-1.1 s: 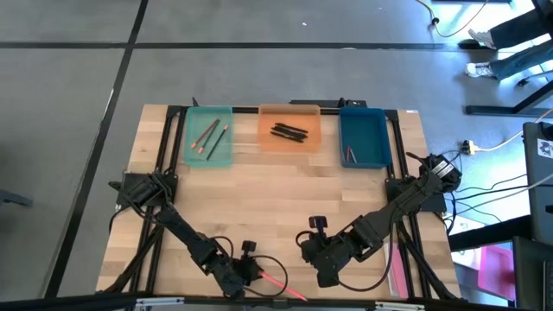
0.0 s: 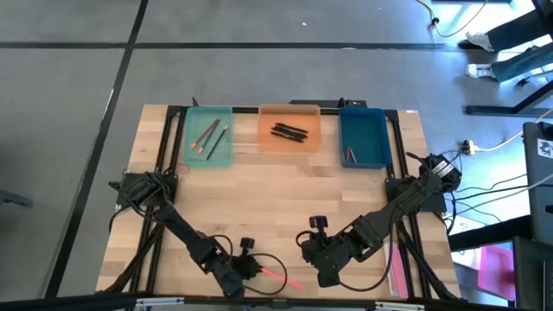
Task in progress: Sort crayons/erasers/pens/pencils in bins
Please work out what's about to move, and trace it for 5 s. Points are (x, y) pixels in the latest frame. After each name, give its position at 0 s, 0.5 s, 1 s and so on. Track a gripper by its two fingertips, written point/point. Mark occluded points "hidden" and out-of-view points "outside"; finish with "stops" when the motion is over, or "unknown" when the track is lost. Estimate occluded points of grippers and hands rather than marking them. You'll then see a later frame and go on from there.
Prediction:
pink pencil: (282, 279) (278, 251) (264, 193) (228, 142) (205, 130) (207, 133) (198, 138) stops
robot's left gripper: (262, 270)/(262, 270) (256, 253)/(256, 253) (242, 200)/(242, 200) (207, 152)/(207, 152) (193, 145)/(193, 145) (197, 148)/(198, 149) (192, 149)/(196, 150) (216, 153)/(216, 153) (231, 177)/(231, 177) (220, 182)/(220, 182) (210, 178)/(210, 178)
robot's right gripper: (306, 258)/(305, 250) (311, 262)/(309, 254) (309, 259)/(308, 251) (302, 241)/(302, 233) (301, 238)/(302, 230) (301, 238)/(302, 230) (301, 238)/(302, 230) (318, 206)/(318, 205) (313, 216)/(313, 216) (328, 206)/(328, 206) (341, 198)/(341, 198)

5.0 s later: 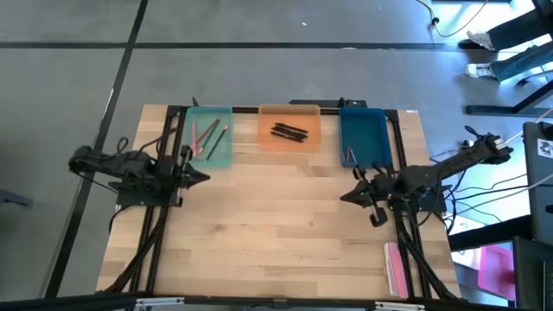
robot's left gripper: (210, 178)/(210, 178) (208, 183)/(208, 183) (216, 190)/(216, 190) stops
robot's right gripper: (340, 199)/(340, 199) (355, 190)/(355, 190) (348, 196)/(348, 196) (344, 202)/(344, 202) (345, 207)/(345, 207) (343, 204)/(342, 202) stops

